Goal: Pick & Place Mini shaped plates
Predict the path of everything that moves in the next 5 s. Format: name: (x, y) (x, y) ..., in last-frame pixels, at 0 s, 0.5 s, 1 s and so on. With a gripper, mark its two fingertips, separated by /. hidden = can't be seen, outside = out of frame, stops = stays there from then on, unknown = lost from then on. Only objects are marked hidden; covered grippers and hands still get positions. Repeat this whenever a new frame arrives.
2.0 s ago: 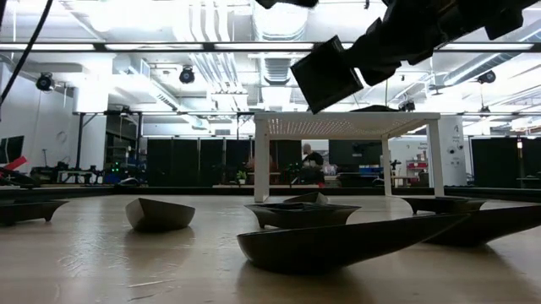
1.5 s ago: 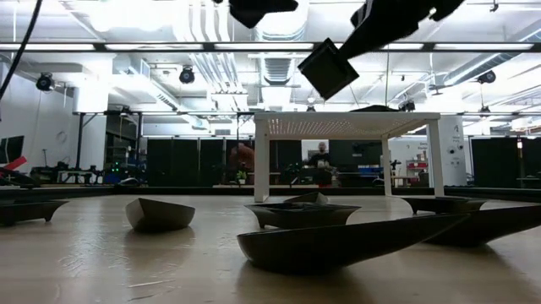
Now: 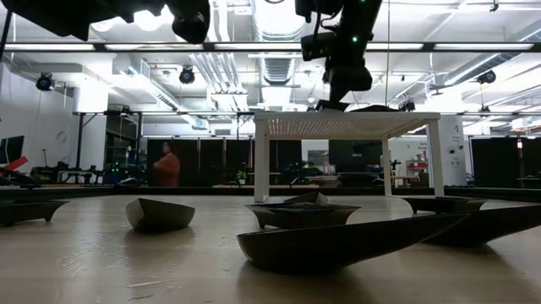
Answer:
robot's right gripper: (331, 104)/(331, 104) (328, 110)/(328, 110) (329, 111)/(329, 111) (330, 113)/(330, 113) (329, 114)/(329, 114) (331, 116)/(331, 113) (331, 104)/(330, 100) (329, 90)/(329, 86) (331, 71)/(330, 70) (382, 46)/(377, 47) (424, 30)/(416, 32)

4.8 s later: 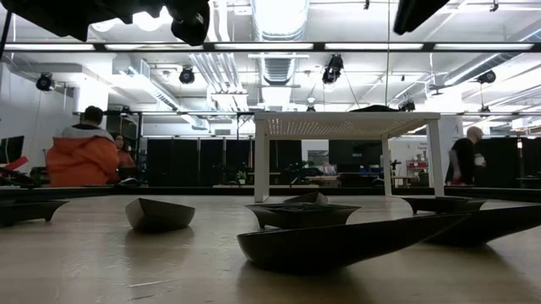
small black square plate: (444, 206) (444, 206) (444, 206) (444, 206) (444, 206) (444, 206) (444, 206) (442, 206) (440, 206) (433, 200) (401, 148)
robot's right gripper: (408, 30)/(402, 32) (450, 61)/(440, 63) (478, 146)/(462, 143) (479, 183)/(463, 177) (476, 199)/(459, 191) (478, 208)/(463, 200) (473, 210)/(458, 201) (472, 213)/(460, 206) (469, 212)/(461, 207) (463, 208)/(463, 208) (425, 152)/(425, 152)

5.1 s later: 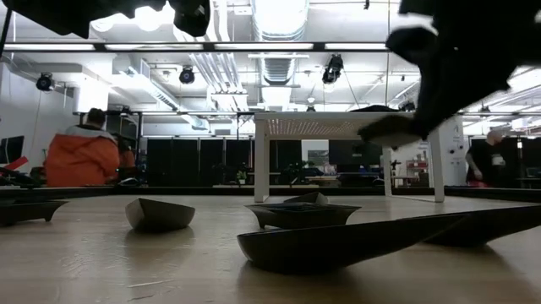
small black square plate: (391, 132) (355, 80) (334, 68) (329, 78) (328, 94) (330, 107) (331, 111) (331, 113) hidden hidden hidden
robot's right gripper: (415, 135)/(415, 135) (372, 71)/(372, 71) (344, 66)/(344, 66) (334, 82)/(334, 82) (333, 94)/(333, 94) (335, 109)/(335, 109) (334, 113)/(334, 113) (335, 113)/(334, 111) (330, 103)/(329, 100) (322, 79)/(322, 78) (299, 34)/(299, 34)

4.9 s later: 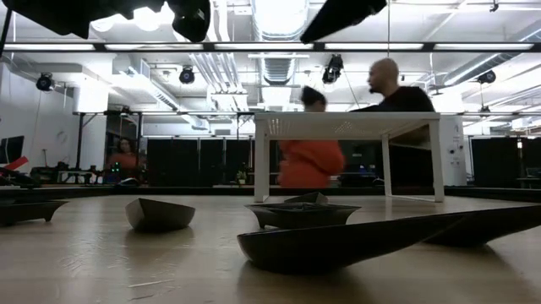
small black square plate: (20, 212) (20, 212) (20, 212) (20, 212) (20, 212) (20, 212) (20, 212) (20, 212) (20, 212) (14, 213) (117, 154)
robot's left gripper: outside (216, 19)/outside (98, 147)/(92, 123) (6, 157)/(6, 131) outside outside outside outside outside (5, 200)/(5, 199) (115, 139)/(115, 139)
robot's right gripper: (304, 42)/(304, 42) (299, 48)/(299, 48) (301, 52)/(301, 52) (302, 50)/(302, 50) (301, 56)/(301, 56) (300, 54)/(300, 54) (299, 59)/(299, 59) (299, 59)/(299, 59) (299, 59)/(299, 59) (299, 59)/(299, 59) (299, 52)/(299, 52)

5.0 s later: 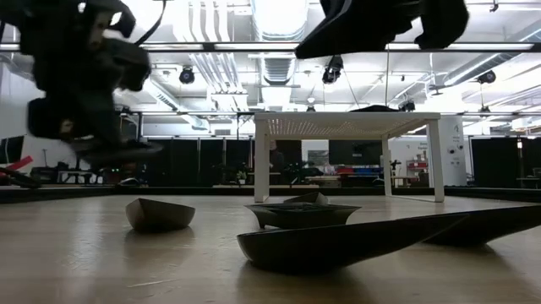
small black square plate: (117, 154) (193, 79) (221, 57) (221, 67) (217, 67) (215, 67) (219, 65) (223, 60) (220, 51) (221, 56) (224, 58)
robot's left gripper: (115, 139)/(115, 139) (188, 88)/(188, 88) (211, 70)/(211, 70) (211, 78)/(211, 78) (209, 79)/(209, 79) (203, 80)/(203, 80) (213, 67)/(213, 67) (213, 66)/(213, 66) (213, 64)/(213, 64) (214, 72)/(214, 72) (213, 73)/(213, 73)
robot's right gripper: (299, 52)/(299, 52) (295, 39)/(286, 33) (276, 13)/(269, 7) (253, 25)/(245, 19) (241, 48)/(234, 41) (244, 61)/(240, 57) (242, 57)/(242, 57) (244, 58)/(244, 58) (245, 61)/(238, 54) (246, 57)/(239, 50) (243, 55)/(243, 55)

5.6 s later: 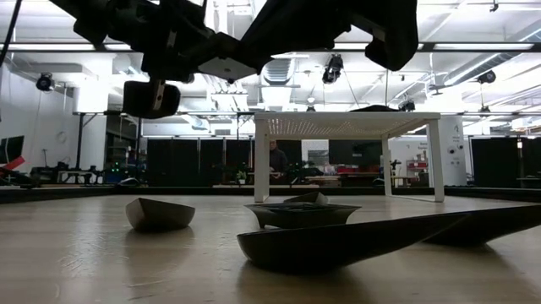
small black square plate: (227, 58) (245, 66) (270, 73) (307, 69) (322, 74) (321, 86) (320, 97) (326, 105) (329, 107) (330, 108) hidden
robot's left gripper: (217, 70)/(222, 54) (220, 61)/(223, 33) (229, 49)/(226, 24) (231, 4)/outside outside outside outside outside outside outside outside
robot's right gripper: (244, 52)/(244, 52) (256, 67)/(256, 67) (279, 66)/(278, 66) (319, 52)/(319, 52) (327, 76)/(327, 76) (309, 75)/(309, 75) (310, 94)/(310, 94) (318, 102)/(318, 102) (320, 104)/(320, 104) (319, 104)/(321, 104) (310, 103)/(318, 101)

